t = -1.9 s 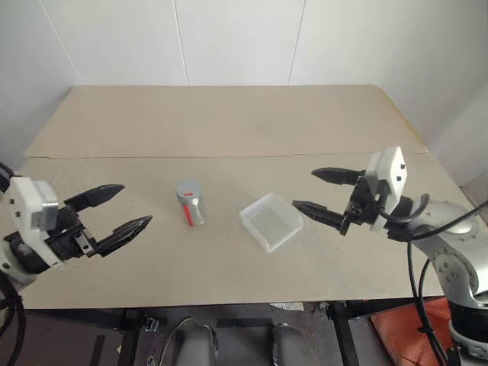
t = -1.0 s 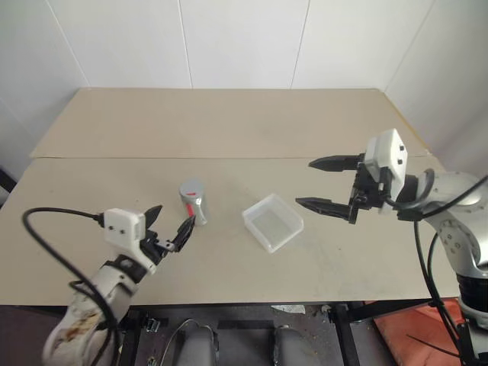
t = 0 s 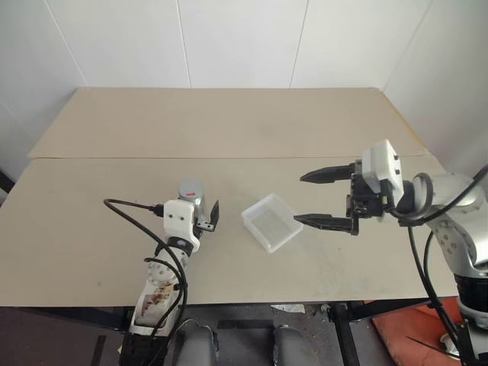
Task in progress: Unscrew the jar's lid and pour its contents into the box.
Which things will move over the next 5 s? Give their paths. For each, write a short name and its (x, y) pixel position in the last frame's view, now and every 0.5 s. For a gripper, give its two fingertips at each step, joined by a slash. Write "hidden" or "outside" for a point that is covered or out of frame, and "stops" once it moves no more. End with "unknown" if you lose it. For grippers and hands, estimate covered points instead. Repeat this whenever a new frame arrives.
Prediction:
silver jar with red stripe: (193, 206) (193, 206) (197, 204) (212, 194) (227, 183) (228, 188) (224, 198) (218, 205) (220, 195) (220, 186) (201, 188)
grey lid with red mark: (190, 189) (190, 189) (195, 189) (210, 174) (225, 159) (226, 163) (221, 173) (215, 180) (217, 171) (217, 163) (198, 164)
left gripper: (184, 196)/(218, 200) (184, 193)/(218, 194) (185, 191)/(210, 191) (212, 180)/(227, 188) (238, 168)/(244, 184) (242, 173)/(245, 192) (239, 184)/(240, 204) (233, 192)/(234, 213) (234, 181)/(235, 201) (233, 172)/(234, 191) (216, 170)/(218, 191)
right gripper: (299, 179)/(293, 217) (298, 183)/(293, 223) (296, 182)/(291, 223) (263, 159)/(251, 195) (229, 135)/(211, 167) (214, 138)/(206, 171) (200, 150)/(210, 187) (206, 150)/(223, 191) (203, 143)/(200, 178) (200, 138)/(183, 169) (209, 142)/(196, 176)

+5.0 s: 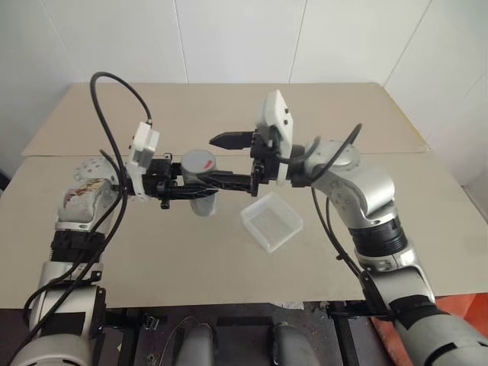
silver jar with red stripe: (201, 188) (198, 191) (200, 191) (201, 190) (203, 189) (207, 188) (209, 191) (212, 190) stops
grey lid with red mark: (198, 164) (194, 168) (196, 167) (197, 167) (199, 167) (204, 166) (205, 170) (209, 169) stops
left gripper: (216, 170)/(218, 191) (215, 174)/(215, 196) (216, 174)/(217, 195) (218, 173)/(218, 194) (220, 173)/(220, 194) (223, 172)/(226, 193) stops
right gripper: (209, 142)/(196, 176) (249, 129)/(233, 156) (245, 128)/(229, 156) (241, 128)/(224, 156) (244, 129)/(227, 157) (236, 138)/(223, 172) (217, 136)/(204, 172) (200, 142)/(186, 176) (207, 141)/(193, 175) (214, 140)/(200, 175) (209, 146)/(196, 181)

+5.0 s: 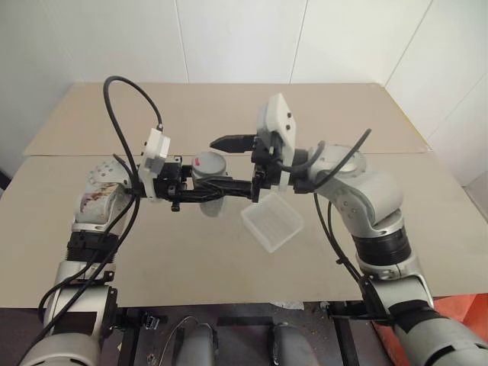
silver jar with red stripe: (210, 188) (210, 188) (210, 188) (211, 183) (219, 178) (246, 174) (272, 170) (252, 155) (223, 134) (216, 171) (212, 182)
grey lid with red mark: (209, 165) (209, 165) (207, 165) (280, 164) (333, 186) hidden hidden hidden hidden hidden hidden
left gripper: (225, 172)/(228, 193) (225, 172)/(228, 193) (225, 173)/(228, 194) (223, 168)/(229, 188) (230, 165)/(237, 182) (260, 171)/(260, 182) (291, 176)/(284, 181) (259, 154)/(264, 161) (216, 125)/(235, 134) (209, 159)/(230, 164) (199, 175)/(223, 190)
right gripper: (209, 146)/(196, 181) (204, 148)/(191, 183) (202, 151)/(192, 178) (278, 152)/(264, 170) (333, 178)/(317, 189) (326, 185)/(310, 200) (319, 193)/(303, 211) (312, 189)/(297, 208) (303, 185)/(289, 207) (300, 185)/(285, 205) (295, 184)/(280, 206)

